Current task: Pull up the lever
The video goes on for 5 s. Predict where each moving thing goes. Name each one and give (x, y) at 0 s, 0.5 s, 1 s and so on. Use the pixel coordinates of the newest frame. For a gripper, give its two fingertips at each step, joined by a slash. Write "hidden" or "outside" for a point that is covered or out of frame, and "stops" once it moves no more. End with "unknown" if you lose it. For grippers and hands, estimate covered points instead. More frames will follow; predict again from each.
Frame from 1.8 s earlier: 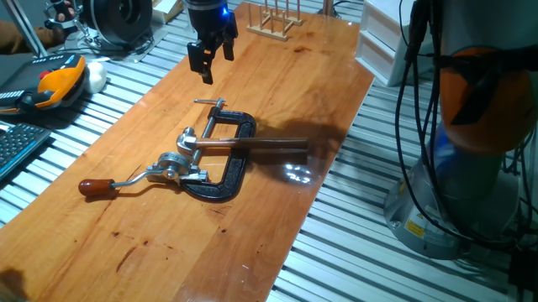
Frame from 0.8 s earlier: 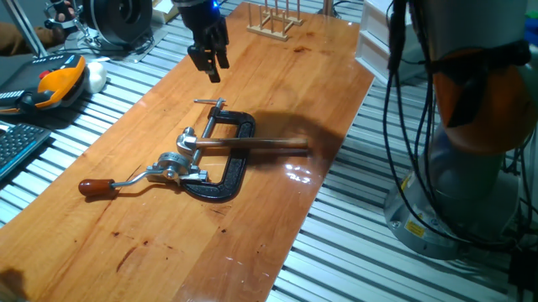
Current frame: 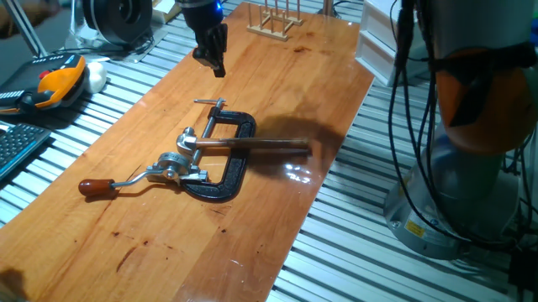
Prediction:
gripper: (219, 75)/(219, 75) (219, 76)/(219, 76) (193, 70)/(193, 70) (168, 93)/(168, 93) (157, 113)/(157, 113) (143, 126)/(143, 126) (141, 129)/(141, 129) (139, 131)/(139, 131) (139, 130)/(139, 130) (139, 130)/(139, 130) (120, 135)/(120, 135)

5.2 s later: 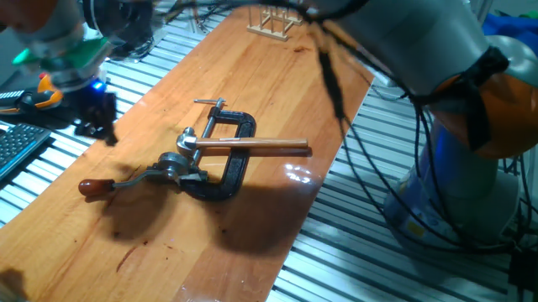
gripper: (107, 145)/(109, 141) (97, 169)/(103, 159) (93, 182)/(103, 167) (90, 191)/(101, 175) (91, 196)/(101, 179) (93, 195)/(100, 183) (90, 191)/(97, 179) (89, 184)/(96, 173) (89, 181)/(96, 169) (89, 175)/(96, 164) (89, 171)/(96, 160)

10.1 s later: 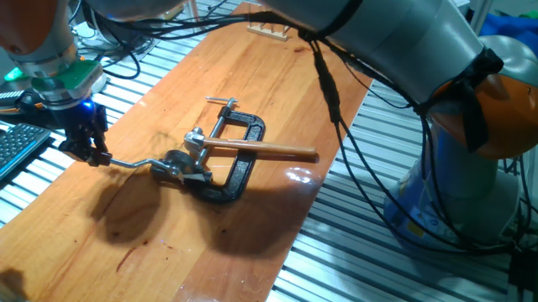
metal lever with brown wooden handle: (150, 164) (153, 163) (157, 161) (159, 159) (161, 158) (159, 159) (156, 159) stops
gripper: (90, 162)/(98, 151) (94, 160)/(102, 149) (98, 154)/(106, 144) (102, 149)/(110, 139) (104, 148)/(113, 139) (102, 148)/(111, 139) (99, 148)/(108, 139) stops

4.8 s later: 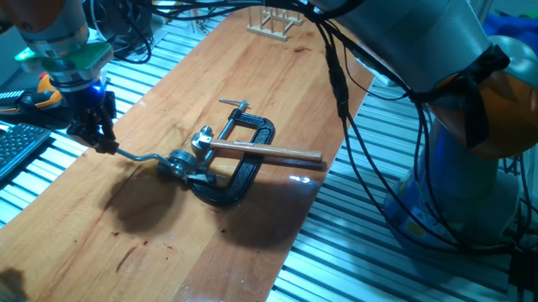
metal lever with brown wooden handle: (156, 159) (148, 158) (140, 156) (140, 156) (142, 154) stops
black C-clamp: (235, 157) (228, 158) (221, 159) (219, 159) (222, 159) stops
hammer with wooden handle: (250, 148) (243, 150) (235, 152) stops
gripper: (99, 148)/(107, 138) (92, 146)/(100, 136) (81, 142)/(90, 132) (81, 140)/(90, 131) (86, 136)/(95, 126) (91, 131)/(100, 121) (96, 128)/(102, 122) (98, 126)/(100, 124) (94, 129)/(103, 121) (93, 130)/(104, 120) (86, 132)/(109, 114)

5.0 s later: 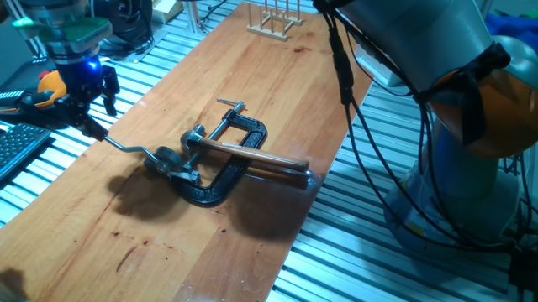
gripper: (86, 132)/(109, 114) (86, 132)/(109, 114) (86, 132)/(109, 114) (90, 131)/(106, 117) (85, 131)/(108, 113) (72, 128)/(97, 111) (68, 129)/(92, 112) (73, 127)/(87, 115) stops

